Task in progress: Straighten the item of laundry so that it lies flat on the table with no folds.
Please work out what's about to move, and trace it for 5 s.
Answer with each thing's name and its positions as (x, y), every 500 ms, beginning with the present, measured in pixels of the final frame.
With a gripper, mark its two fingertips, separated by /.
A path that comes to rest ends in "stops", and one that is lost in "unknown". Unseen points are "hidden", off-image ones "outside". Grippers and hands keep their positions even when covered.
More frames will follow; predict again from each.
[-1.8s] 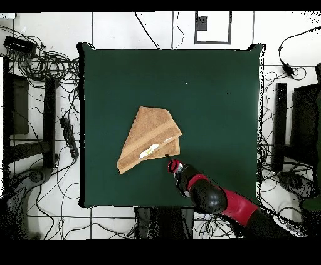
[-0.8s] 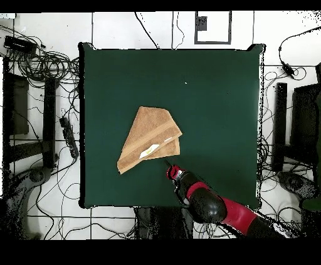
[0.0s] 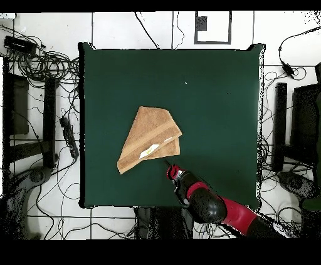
red and black robot gripper: (165, 160)/(169, 163) (166, 160)/(170, 163) (164, 158)/(168, 162) (161, 157)/(165, 160) (152, 157)/(156, 160) (143, 158)/(148, 161) (140, 158)/(146, 161) (147, 153)/(154, 156) (152, 149)/(161, 153) (152, 149)/(161, 152) (148, 149)/(157, 152)

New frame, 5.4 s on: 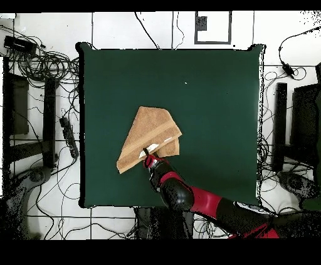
tan towel: (148, 138) (148, 138) (148, 137) (148, 137) (148, 136) (147, 135) (147, 135) (147, 134) (146, 131) (144, 129) (144, 129)
red and black robot gripper: (145, 149)/(154, 152) (144, 148)/(153, 151) (143, 146)/(152, 150) (142, 145)/(151, 149) (141, 144)/(150, 148) (140, 141)/(148, 145) (142, 140)/(145, 143) (141, 136)/(143, 139) (136, 131)/(139, 133) (132, 126)/(135, 129) (130, 125)/(132, 127)

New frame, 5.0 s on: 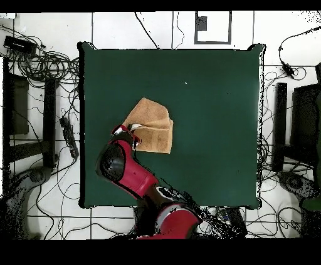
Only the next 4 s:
tan towel: (144, 128) (145, 127) (145, 126) (146, 120) (147, 112) (148, 104) (149, 98) (150, 96) (151, 96)
red and black robot gripper: (129, 125)/(132, 127) (129, 122)/(132, 124) (131, 114)/(133, 116) (134, 102)/(136, 104) (138, 92)/(140, 94) (138, 84)/(141, 85) (135, 79)/(138, 81) (136, 82)/(138, 84) (140, 88)/(142, 89)

